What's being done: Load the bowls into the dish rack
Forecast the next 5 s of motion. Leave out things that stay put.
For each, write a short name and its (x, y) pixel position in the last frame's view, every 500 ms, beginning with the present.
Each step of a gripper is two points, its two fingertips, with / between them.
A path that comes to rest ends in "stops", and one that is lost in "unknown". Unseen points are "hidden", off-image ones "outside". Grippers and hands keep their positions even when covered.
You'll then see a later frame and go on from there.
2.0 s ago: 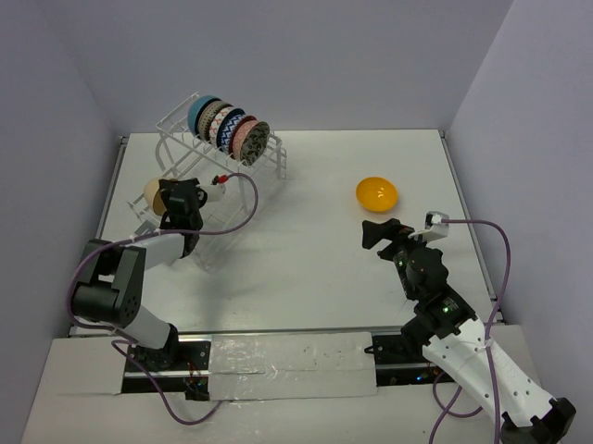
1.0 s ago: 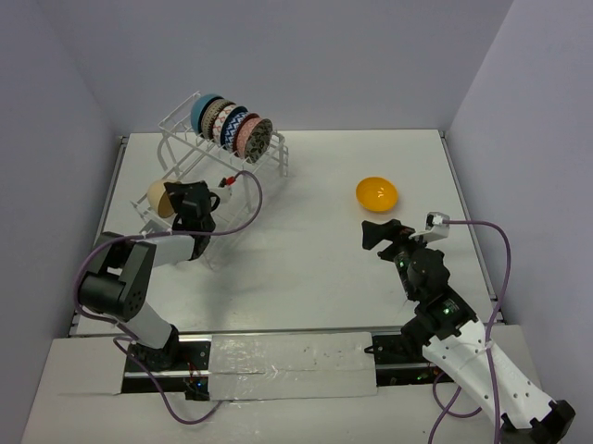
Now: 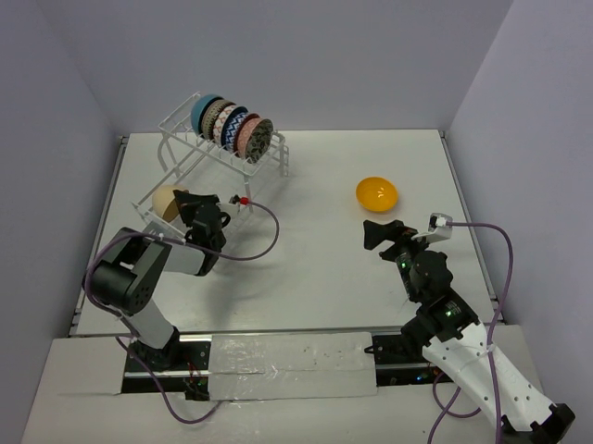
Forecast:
beige bowl: (169, 203) (177, 200) (185, 197) (189, 194) (191, 192) (193, 193) (195, 193) (195, 193) (197, 190) (200, 183) (204, 179)
white wire dish rack: (210, 180) (218, 179) (225, 178) (229, 177) stops
teal bowl: (206, 114) (212, 113) (217, 111) (220, 109) stops
brown patterned bowl: (217, 119) (224, 117) (229, 115) (233, 112) stops
white and red patterned bowl: (228, 125) (236, 122) (242, 119) (245, 116) stops
blue zigzag bowl: (240, 132) (248, 128) (254, 124) (258, 121) stops
pink floral bowl: (255, 140) (263, 134) (269, 129) (273, 126) (276, 122) stops
robot's left gripper: (178, 191)/(178, 192) (193, 188)/(194, 198) (197, 189)/(199, 200) (200, 167)/(214, 179) (199, 188)/(218, 198) (167, 185)/(191, 179) (172, 200)/(188, 193) (172, 203)/(184, 196) (178, 200)/(179, 200) (186, 178)/(187, 178) (196, 175)/(196, 176)

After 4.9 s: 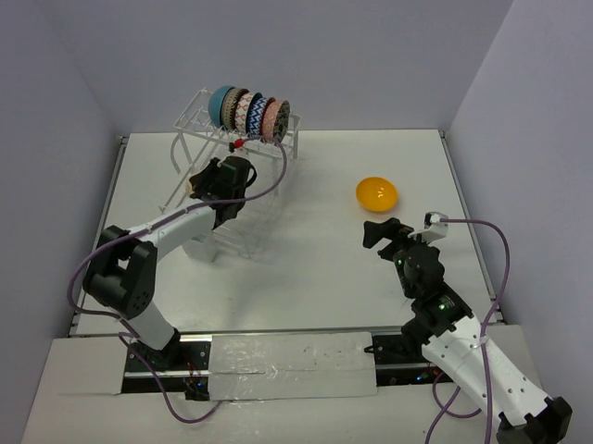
beige bowl: (203, 180) (207, 175) (213, 183) (218, 186) (222, 190) (228, 191) (234, 192) (242, 193) (246, 195) (241, 197) (241, 197)
white wire dish rack: (232, 176) (232, 176) (232, 176) (232, 176) (232, 176) (232, 176) (235, 177) (243, 181) (249, 183) stops
teal bowl: (221, 106) (222, 105) (222, 105) (222, 105) (222, 105) (223, 106) (225, 107) (230, 109) (236, 112) stops
brown patterned bowl: (234, 109) (235, 108) (235, 108) (235, 108) (235, 108) (236, 108) (239, 109) (244, 110) (249, 112) stops
white and red patterned bowl: (247, 113) (248, 112) (248, 112) (248, 112) (248, 112) (249, 112) (252, 112) (257, 114) (263, 114) stops
blue zigzag bowl: (260, 117) (261, 117) (261, 117) (261, 117) (261, 117) (262, 117) (265, 117) (271, 117) (277, 117) stops
pink floral bowl: (276, 122) (277, 121) (277, 121) (277, 121) (277, 121) (277, 121) (281, 120) (286, 120) (293, 119) stops
robot's left gripper: (193, 179)/(193, 179) (204, 163)/(204, 163) (211, 173)/(211, 173) (217, 176)/(218, 177) (222, 180)/(223, 182) (232, 182)/(236, 188) (238, 187)/(242, 191) (243, 185)/(253, 194) (248, 185)/(263, 197) (249, 186)/(267, 201) (250, 173)/(275, 186)

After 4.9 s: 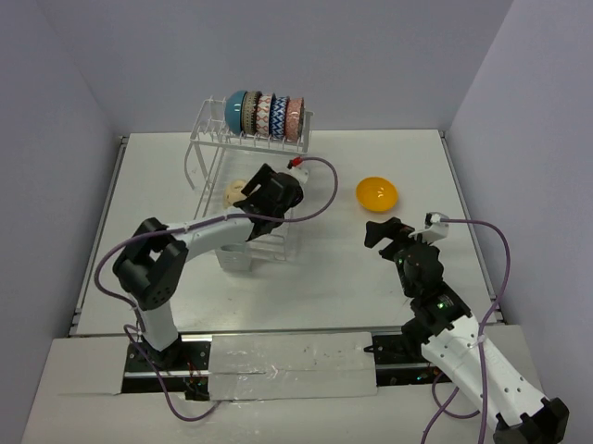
orange bowl: (376, 194) (376, 194) (376, 194) (376, 194) (376, 196) (362, 189) (350, 194) (345, 198) (333, 197) (282, 189) (270, 192)
robot's left gripper: (252, 183)/(273, 198) (231, 166)/(264, 175) (200, 191)/(234, 195) (209, 198)/(241, 200) (217, 197)/(247, 199) (263, 206)/(289, 209) (300, 199)/(324, 202) (319, 197)/(326, 198) (314, 194)/(314, 194) (260, 183)/(260, 183) (243, 178)/(243, 178)
robot's right gripper: (369, 222)/(395, 233) (392, 206)/(416, 226) (392, 195)/(410, 216) (384, 204)/(395, 217) (389, 205)/(389, 205) (379, 197)/(379, 197) (367, 202)/(367, 202) (363, 204)/(363, 204) (351, 201)/(362, 205) (355, 203)/(377, 208) (369, 210)/(393, 216)

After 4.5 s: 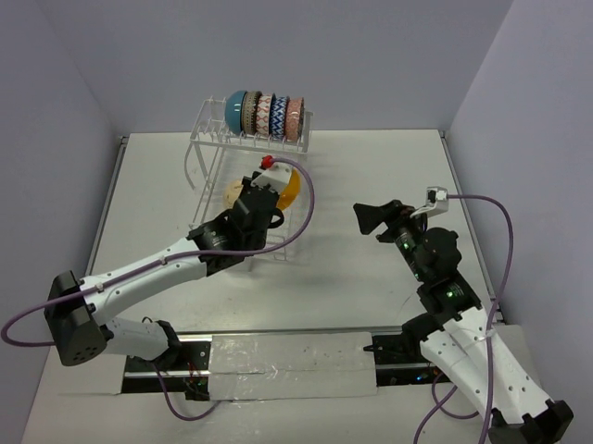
orange bowl: (280, 189) (270, 192) (260, 196) (251, 196) (257, 196) (264, 197) (266, 202) (267, 208) stops
robot's left gripper: (256, 182)/(257, 183) (244, 178)/(244, 178) (255, 182)/(255, 183) (246, 183)/(246, 183) (256, 179)/(256, 179) (269, 183)/(272, 190) (275, 185)/(282, 201) (280, 186)/(294, 204) (292, 185)/(319, 201) (192, 161)/(230, 160) (135, 218)/(172, 206)
robot's right gripper: (356, 204)/(379, 208) (369, 210)/(394, 216) (379, 213)/(404, 220) (385, 214)/(410, 223) (387, 214)/(411, 223) (387, 214)/(412, 223) (387, 214)/(412, 223) (387, 213)/(412, 223) (390, 213)/(415, 223) (413, 194)/(443, 208) (438, 203)/(470, 218)

